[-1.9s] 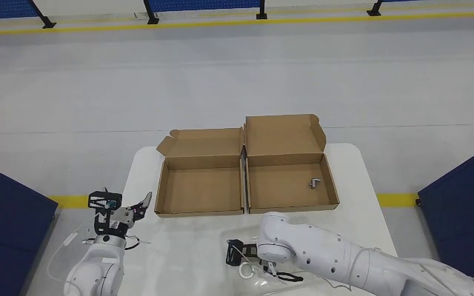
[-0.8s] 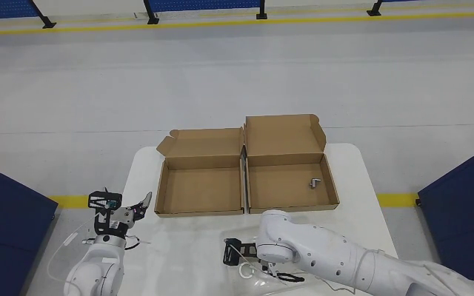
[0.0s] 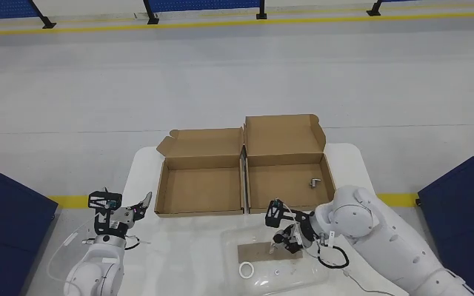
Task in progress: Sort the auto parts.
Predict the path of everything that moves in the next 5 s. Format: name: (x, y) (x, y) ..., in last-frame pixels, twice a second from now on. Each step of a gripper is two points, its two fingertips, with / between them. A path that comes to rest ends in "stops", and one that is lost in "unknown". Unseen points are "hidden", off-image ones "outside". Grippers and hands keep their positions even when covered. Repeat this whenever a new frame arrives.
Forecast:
small silver bolt: (273, 245) (273, 243) (277, 237) (286, 229) (310, 217) (323, 223) (329, 221) (344, 209) (340, 209) (342, 207) (362, 197)
robot's right gripper: (276, 248)/(277, 247) (278, 246)/(278, 245) (281, 239)/(281, 238) (282, 234)/(281, 234) (313, 220)/(312, 221) (324, 226)/(322, 226) (335, 221)/(334, 222) (352, 209)/(351, 211) (360, 207)/(358, 208) (334, 224)/(332, 225) (389, 193)/(387, 194)

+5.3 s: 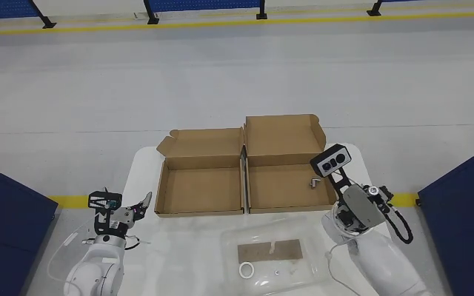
small silver bolt: (373, 191) (366, 196) (375, 196) (377, 198) (366, 205) (330, 216) (308, 218) (308, 196) (305, 186) (302, 182) hidden
robot's right gripper: (379, 195)/(377, 196) (357, 208)/(356, 209) (386, 198)/(384, 200) (382, 191)/(380, 192) (371, 216)/(370, 217) (325, 216)/(324, 217) (308, 230)/(308, 230) (308, 200)/(309, 201) (300, 185)/(301, 185) (300, 185)/(301, 186) (298, 178)/(299, 178)

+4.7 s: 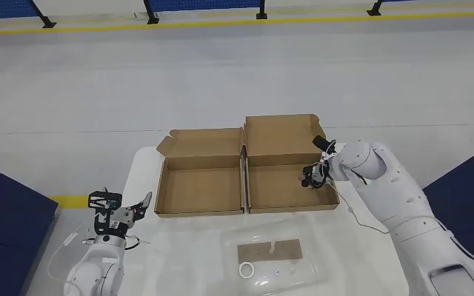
robot's right gripper: (300, 180)/(300, 180) (296, 181)/(297, 182) (299, 179)/(299, 179) (302, 180)/(302, 180) (301, 181)/(301, 181) (298, 180)/(301, 181) (279, 161)/(310, 175) (276, 156)/(308, 171) (264, 158)/(299, 163) (262, 172)/(293, 161) (267, 188)/(293, 165)

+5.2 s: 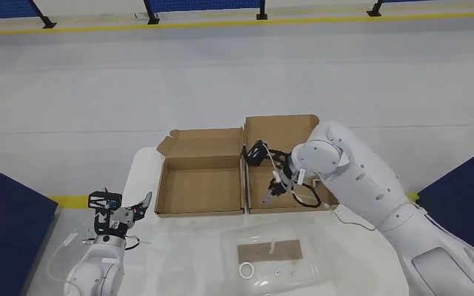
robot's right gripper: (264, 202)/(284, 170) (272, 245)/(279, 202) (270, 259)/(273, 213) (275, 283)/(277, 233) (275, 284)/(278, 236) (275, 284)/(278, 237) (277, 284)/(280, 243) (278, 285)/(279, 262) (279, 283)/(280, 267) (280, 277)/(280, 274) (282, 268)/(282, 267)

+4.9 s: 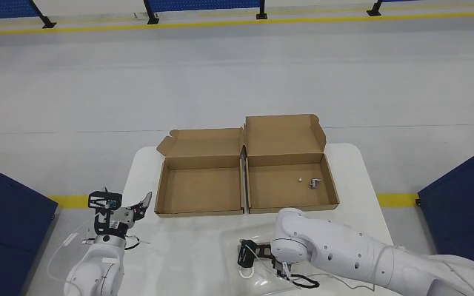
small silver bolt: hidden hidden (281, 253) (280, 253) (273, 251) (270, 247) (267, 242) (267, 240) (273, 241) (280, 238) (295, 216)
robot's right gripper: (280, 269)/(281, 268) (279, 267)/(279, 266) (284, 254)/(284, 253) (283, 253)/(283, 253) (278, 253)/(278, 253) (275, 253)/(275, 252) (272, 241)/(271, 241) (271, 241)/(271, 241) (272, 244)/(271, 244) (287, 240)/(285, 241) (302, 232)/(300, 233)

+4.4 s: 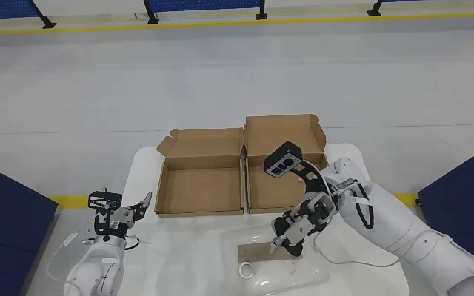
small silver bolt: (277, 242) (292, 220) (307, 199) (322, 177) (328, 167) (321, 172) (338, 169) (355, 164) (357, 167) (355, 167) (324, 184)
robot's right gripper: (286, 243)/(285, 244) (288, 239)/(287, 239) (314, 206)/(312, 207) (331, 181)/(330, 183) (339, 168)/(337, 170) (323, 176)/(322, 177) (355, 171)/(354, 172) (351, 174)/(349, 175) (355, 179)/(354, 180) (364, 172)/(362, 174) (313, 195)/(313, 196)

